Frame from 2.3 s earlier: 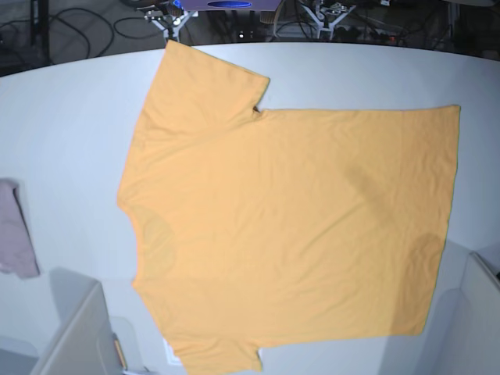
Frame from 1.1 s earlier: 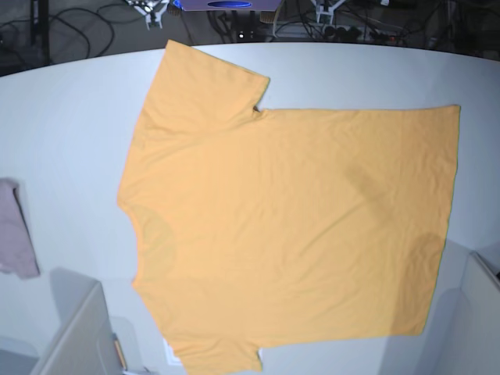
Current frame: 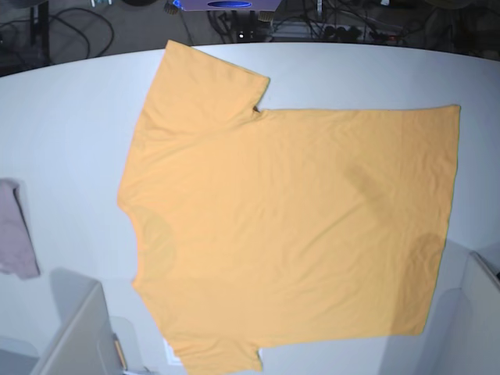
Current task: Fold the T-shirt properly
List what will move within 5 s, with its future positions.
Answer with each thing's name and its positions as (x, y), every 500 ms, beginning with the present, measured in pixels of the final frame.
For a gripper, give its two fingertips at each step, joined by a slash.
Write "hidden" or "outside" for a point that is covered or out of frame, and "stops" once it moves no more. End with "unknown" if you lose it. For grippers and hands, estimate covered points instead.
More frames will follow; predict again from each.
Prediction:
robot's left gripper: (361, 2)/(361, 2) outside (363, 11)/(362, 11) (365, 47)/(365, 47) (375, 72)/(375, 72) (432, 80)/(410, 84) (447, 71)/(427, 76) (475, 70)/(462, 82) (475, 89)/(464, 101) (457, 109)/(447, 120) (447, 121)/(444, 124)
robot's right gripper: outside outside (113, 6)/(112, 6) (112, 78)/(111, 78) (129, 108)/(118, 100) (135, 96)/(126, 87) (168, 94)/(160, 86) (165, 86)/(165, 86) stops

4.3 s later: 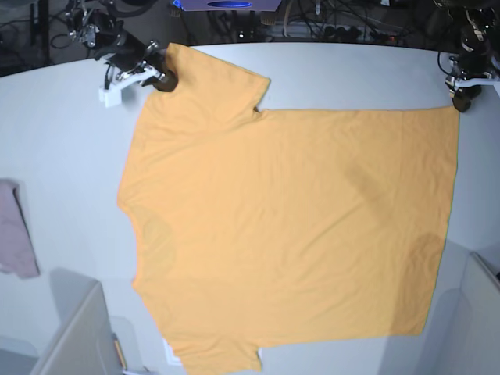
orange T-shirt: (278, 213) (278, 213) (278, 212) (280, 207) (282, 212) (283, 221) (284, 233) (287, 242) (287, 244) (287, 249) (287, 252)
robot's left gripper: (467, 97)/(457, 109) (453, 116)/(444, 125) (439, 121)/(438, 122) (442, 105)/(441, 105) (449, 130)/(448, 131) (450, 155)/(449, 155) (450, 173)/(449, 173) (448, 181)/(448, 182) (448, 188)/(447, 188) (451, 200)/(450, 201) (444, 213)/(443, 214)
robot's right gripper: (166, 88)/(165, 88) (166, 88)/(165, 88) (164, 91)/(164, 91) (154, 93)/(154, 93) (154, 135)/(154, 135) (160, 171)/(160, 171) (161, 194)/(161, 194) (161, 214)/(161, 214) (176, 229)/(176, 229) (170, 241)/(170, 241) (168, 251)/(168, 251)

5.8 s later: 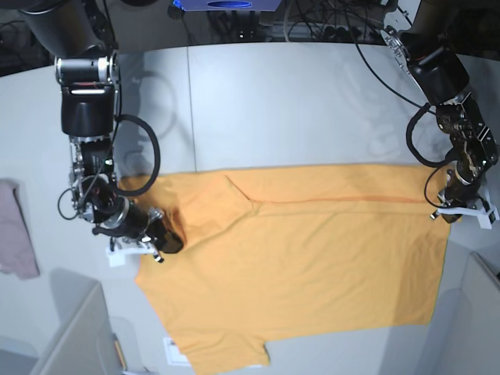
robot's left gripper: (446, 219)/(446, 220) (448, 220)/(447, 221) (456, 212)/(443, 227) (496, 206)/(482, 227) outside (488, 108)/(488, 108) (487, 86)/(468, 110) (490, 92)/(476, 121) (489, 109)/(476, 139) (481, 132)/(469, 162) (464, 157)/(451, 186)
robot's right gripper: (174, 253)/(174, 252) (174, 254)/(174, 253) (172, 256)/(167, 245) (150, 251)/(144, 240) (125, 206)/(120, 194) (130, 156)/(125, 139) (136, 167)/(130, 143) (134, 188)/(131, 169) (136, 195)/(134, 177) stops

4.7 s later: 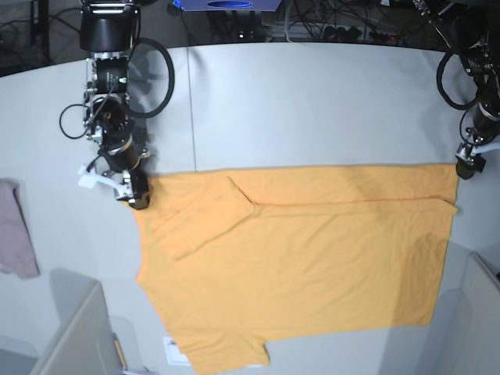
orange T-shirt: (287, 253) (287, 253) (287, 253) (287, 253) (287, 253) (291, 256) (296, 265) (288, 210) (286, 188) (282, 169) (280, 161)
robot's left gripper: (472, 146)/(458, 175) (460, 162)/(450, 188) (446, 172)/(438, 189) (450, 169)/(445, 182) (445, 174)/(445, 175) (453, 192)/(453, 193) (475, 201)/(475, 202) (463, 137)/(462, 138) (460, 103)/(459, 104) (454, 79)/(453, 80) (452, 70)/(451, 71)
robot's right gripper: (137, 198)/(134, 179) (137, 198)/(135, 180) (137, 198)/(135, 179) (137, 198)/(135, 180) (136, 188)/(136, 187) (130, 201)/(130, 200) (116, 226)/(116, 225) (121, 145)/(121, 145) (118, 116)/(118, 115) (109, 92)/(109, 92) (109, 84)/(109, 83)

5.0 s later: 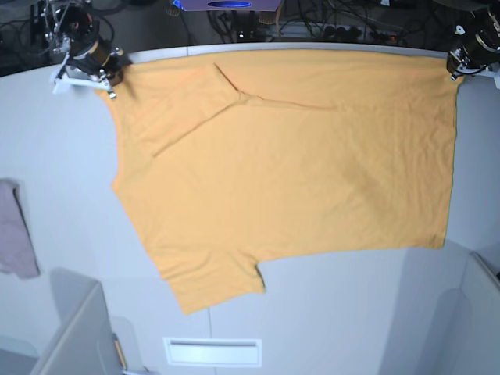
robot's left gripper: (452, 70)/(451, 71) (454, 67)/(450, 73) (490, 64)/(474, 89) (494, 120)/(477, 144) (463, 166)/(463, 166) (478, 168)/(478, 168) (477, 167)/(477, 167) (477, 166)/(477, 166) (497, 171)/(483, 193) (474, 209)/(447, 231) (452, 228)/(421, 241)
robot's right gripper: (109, 84)/(109, 83) (113, 83)/(112, 82) (84, 89)/(79, 70) (79, 157)/(75, 137) (109, 238)/(100, 219) (135, 271)/(120, 257) (168, 272)/(147, 260) (166, 267)/(153, 261) (156, 262)/(155, 262) stops

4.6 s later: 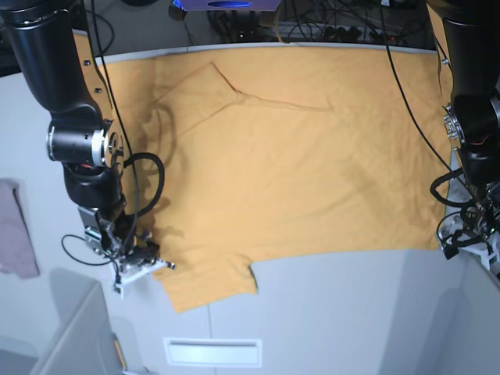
orange T-shirt: (276, 159) (276, 159) (276, 159) (276, 159) (276, 162) (278, 157) (278, 148) (278, 138) (276, 127) (275, 118) (275, 113)
robot's left gripper: (473, 222)/(444, 241) (444, 230)/(413, 242) (438, 230)/(407, 241) (425, 232)/(424, 233) (426, 234)/(425, 234) (443, 226)/(441, 227) (443, 203)/(442, 203) (439, 180)/(438, 180) (446, 156)/(444, 156) (444, 128)/(443, 128) (444, 113)/(443, 113)
robot's right gripper: (151, 268)/(150, 268) (153, 265)/(153, 265) (153, 266)/(153, 265) (151, 266)/(151, 266) (148, 275)/(148, 275) (143, 265)/(142, 265) (145, 253)/(144, 253) (134, 232)/(134, 232) (123, 197)/(122, 197) (116, 165)/(115, 165) (120, 152)/(120, 152)

